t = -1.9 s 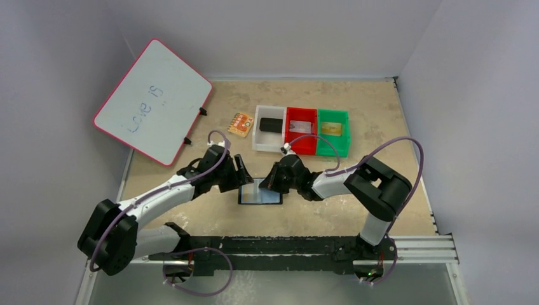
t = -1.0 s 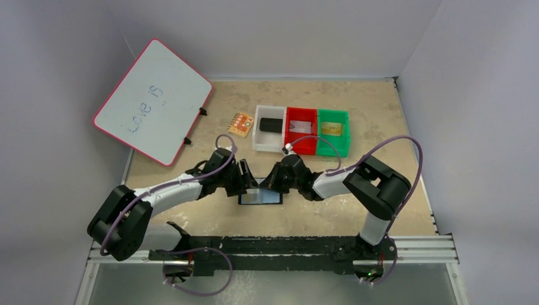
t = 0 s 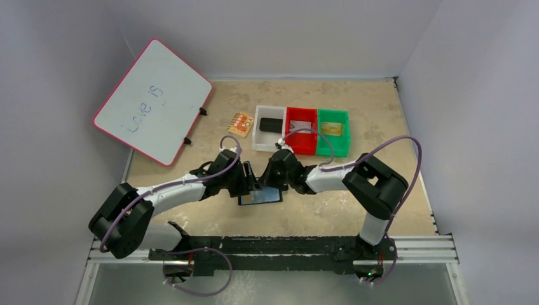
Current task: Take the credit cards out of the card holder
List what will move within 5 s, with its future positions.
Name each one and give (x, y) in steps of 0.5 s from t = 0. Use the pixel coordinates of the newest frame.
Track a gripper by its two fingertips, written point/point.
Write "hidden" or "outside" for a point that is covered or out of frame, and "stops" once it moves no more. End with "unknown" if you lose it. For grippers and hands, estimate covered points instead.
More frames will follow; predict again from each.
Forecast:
robot's left gripper: (249, 191)/(260, 188) (246, 190)/(258, 186) (253, 190)/(265, 185) (260, 189)/(271, 185) (270, 193)/(281, 191) (247, 171)/(261, 168) (226, 180)/(237, 175) (238, 183)/(246, 179) (242, 187)/(251, 185) (242, 191)/(250, 189) (239, 194)/(247, 192)
robot's right gripper: (258, 182)/(258, 182) (262, 184)/(262, 184) (261, 184)/(262, 184) (274, 176)/(280, 180) (302, 172)/(309, 178) (291, 175)/(300, 180) (268, 167)/(274, 169) (255, 186)/(258, 187) (255, 191)/(258, 192) stops

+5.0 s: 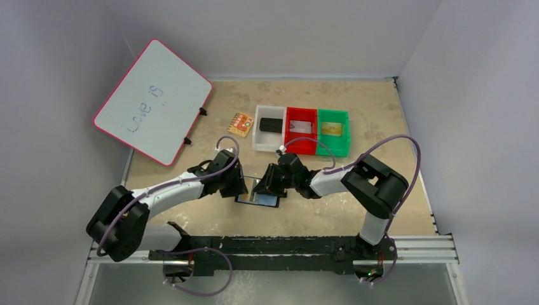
gold card with black stripe: (248, 190) (248, 190) (248, 190) (249, 190) (250, 190) (255, 191) (256, 191) (258, 191) stops
robot's left gripper: (239, 193)/(247, 192) (242, 189)/(251, 186) (242, 192)/(251, 190) (244, 192)/(252, 190) (244, 192)/(252, 190) (245, 192)/(252, 190) (246, 192)/(251, 191) (246, 192)/(251, 191) (243, 192)/(252, 190) (252, 192)/(260, 191) (255, 193)/(259, 193)
robot's right gripper: (254, 190)/(257, 191) (254, 190)/(257, 191) (254, 190)/(257, 191) (256, 191)/(257, 192) (258, 192)/(258, 192) (263, 193)/(263, 193) (261, 191)/(263, 192) (264, 190)/(264, 190) stops

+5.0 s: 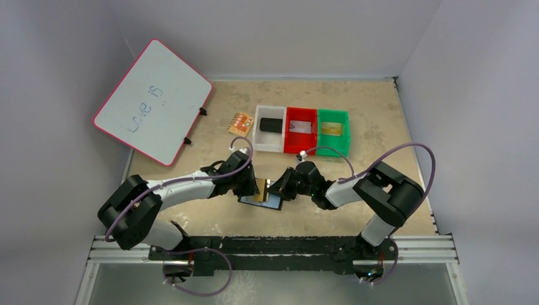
gold card with black stripe: (261, 190) (263, 189) (269, 183) (292, 154) (332, 133) (331, 129) (332, 129) hidden hidden hidden hidden
robot's left gripper: (255, 193)/(259, 193) (255, 194)/(259, 193) (251, 191)/(259, 190) (234, 174)/(252, 170) (215, 167)/(235, 160) (212, 170)/(233, 163) (211, 171)/(233, 164) (210, 172)/(232, 165) stops
robot's right gripper: (267, 190)/(267, 190) (266, 187)/(266, 187) (273, 181)/(273, 181) (294, 149)/(294, 149) (327, 130)/(327, 130) (349, 113)/(349, 113) (337, 119)/(337, 119) (335, 124)/(335, 124) (332, 127)/(332, 127) (331, 124)/(331, 124) (329, 129)/(331, 124)

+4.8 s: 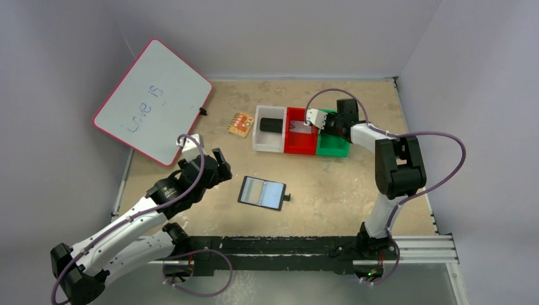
robot's left gripper: (207, 172)/(228, 165) (207, 172)/(228, 166) (208, 173)/(230, 167) (202, 172)/(224, 162) (192, 171)/(214, 160) (187, 172)/(208, 160) (187, 172)/(207, 159) (189, 173)/(209, 160) (203, 175)/(222, 165) (224, 182)/(238, 176) (209, 178)/(224, 170)
robot's right gripper: (330, 127)/(330, 125) (329, 131)/(331, 126) (330, 102)/(339, 93) (277, 150)/(289, 150) (245, 179)/(263, 180) (247, 180)/(264, 181) (249, 184)/(265, 184) (252, 184)/(259, 183) (255, 184)/(255, 184) (260, 186)/(260, 186) (239, 181)/(253, 181)

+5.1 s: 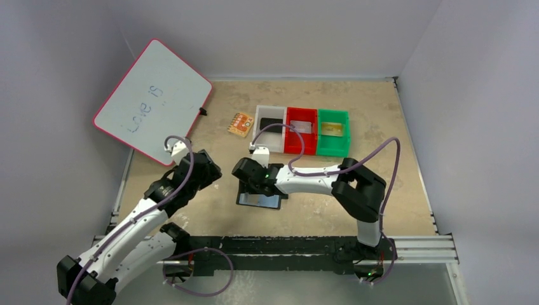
robot's left gripper: (203, 177)/(218, 168) (197, 177)/(212, 167) (197, 177)/(212, 167) (204, 177)/(219, 168) (231, 188)/(244, 181) (217, 183)/(230, 175) (196, 181)/(210, 169) (202, 181)/(216, 171) (225, 186)/(238, 178) (241, 191)/(251, 184) (250, 186)/(257, 180)
robot's right gripper: (244, 185)/(259, 185) (246, 187)/(262, 186) (247, 186)/(256, 185) (252, 184)/(252, 184) (251, 183)/(251, 183) (242, 182)/(254, 183) (243, 187)/(258, 186) (251, 186)/(252, 186) (253, 185)/(253, 185) (252, 185)/(252, 185) (257, 180)/(265, 182)

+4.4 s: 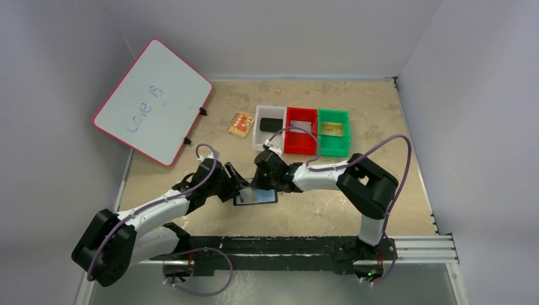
black card holder: (255, 190) (258, 191) (260, 191) (263, 191) stops
gold card with dark stripe: (247, 191) hidden hidden hidden hidden hidden (255, 190) (256, 190) stops
robot's left gripper: (240, 192)/(250, 184) (249, 187)/(256, 181) (266, 187)/(273, 182) (271, 192)/(279, 188) (264, 180)/(272, 177) (267, 194)/(273, 192) (240, 177)/(249, 174) (243, 185)/(252, 183) (245, 192)/(251, 191) stops
robot's right gripper: (252, 186)/(252, 186) (255, 182)/(262, 183) (276, 175)/(284, 179) (288, 181)/(294, 185) (283, 183)/(287, 185) (280, 182)/(284, 185) (262, 181)/(266, 183) (259, 190)/(263, 192) (261, 189)/(262, 191) stops

